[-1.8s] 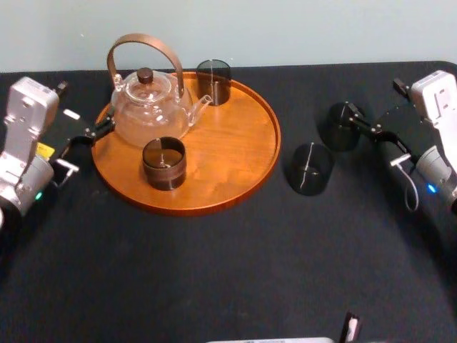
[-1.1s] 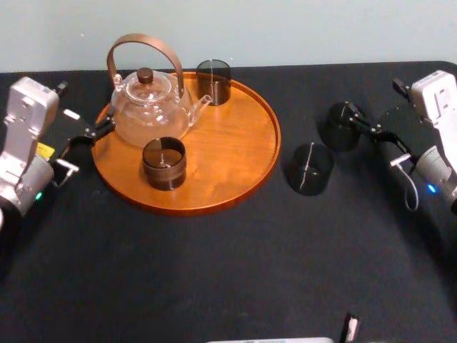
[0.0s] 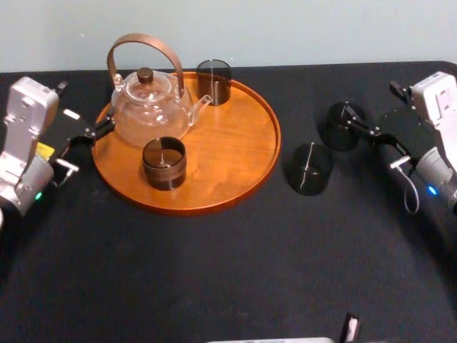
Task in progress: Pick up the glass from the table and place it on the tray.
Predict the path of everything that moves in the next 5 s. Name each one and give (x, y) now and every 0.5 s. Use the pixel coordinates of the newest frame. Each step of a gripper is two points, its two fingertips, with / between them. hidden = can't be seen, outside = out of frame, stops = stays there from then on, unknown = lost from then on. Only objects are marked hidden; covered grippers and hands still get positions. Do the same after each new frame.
robot's right gripper: (351, 113)/(391, 91) (342, 132)/(382, 108) (330, 152)/(368, 127) (313, 170)/(350, 144) (310, 179)/(347, 154) (308, 187)/(344, 164) (306, 189)/(340, 167) (302, 185)/(335, 163) (294, 183)/(326, 162) (290, 177)/(321, 156) (288, 174)/(319, 153)

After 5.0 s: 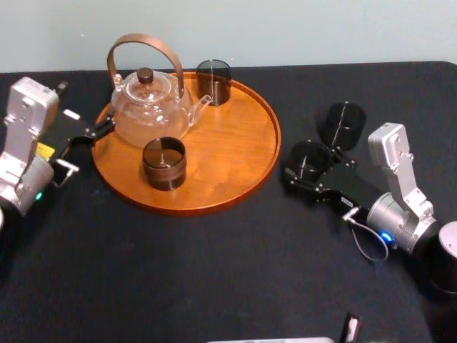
smoky glass cup: (309, 166) (308, 163) (304, 158) (278, 147) (249, 145) (231, 149) (226, 154) (226, 156) stops
robot's right gripper: (288, 174)/(319, 153) (289, 173)/(318, 154) (285, 167)/(313, 147) (258, 157)/(286, 133) (228, 158)/(254, 132) (209, 163)/(234, 137) (208, 166)/(233, 140) (207, 167)/(232, 142) (206, 168)/(234, 140) (219, 176)/(246, 148) (255, 178)/(286, 151)

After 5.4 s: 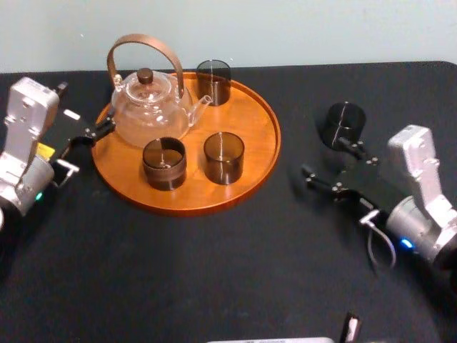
smoky glass cup: (343, 126) (343, 126) (343, 126) (343, 126) (344, 126) (344, 124) (341, 124) (341, 124) (341, 124) (341, 120) (324, 110)
robot's right gripper: (310, 168)/(345, 145) (347, 158)/(385, 142) (345, 143)/(382, 128) (334, 137)/(369, 122) (333, 132)/(367, 118) (327, 123)/(360, 109) (321, 123)/(354, 108) (323, 122)/(353, 108) (324, 122)/(354, 108) (323, 119)/(353, 105) (313, 110)/(344, 94)

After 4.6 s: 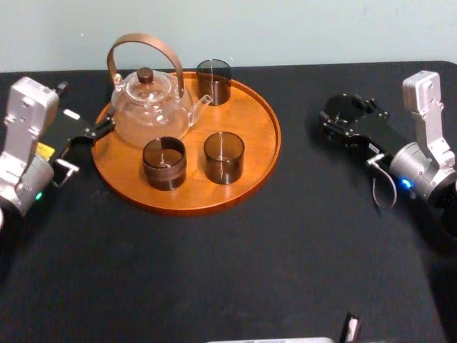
smoky glass cup: (341, 119) (319, 108) (295, 100) (270, 101) (257, 103) (250, 106) (246, 109) (246, 113) stops
robot's right gripper: (322, 117)/(353, 102) (308, 107)/(338, 91) (274, 101)/(303, 82) (250, 104)/(277, 83) (240, 104)/(265, 83) (231, 107)/(255, 86) (229, 112)/(253, 91) (229, 114)/(254, 93) (231, 114)/(257, 92) (245, 111)/(273, 87) (266, 113)/(296, 88)

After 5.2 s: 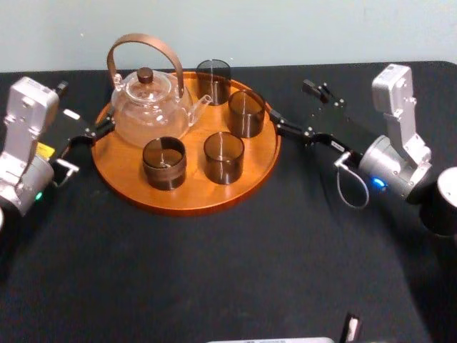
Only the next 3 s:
robot's right gripper: (273, 115)/(304, 90) (297, 112)/(331, 89) (335, 109)/(372, 89) (366, 109)/(405, 94) stops

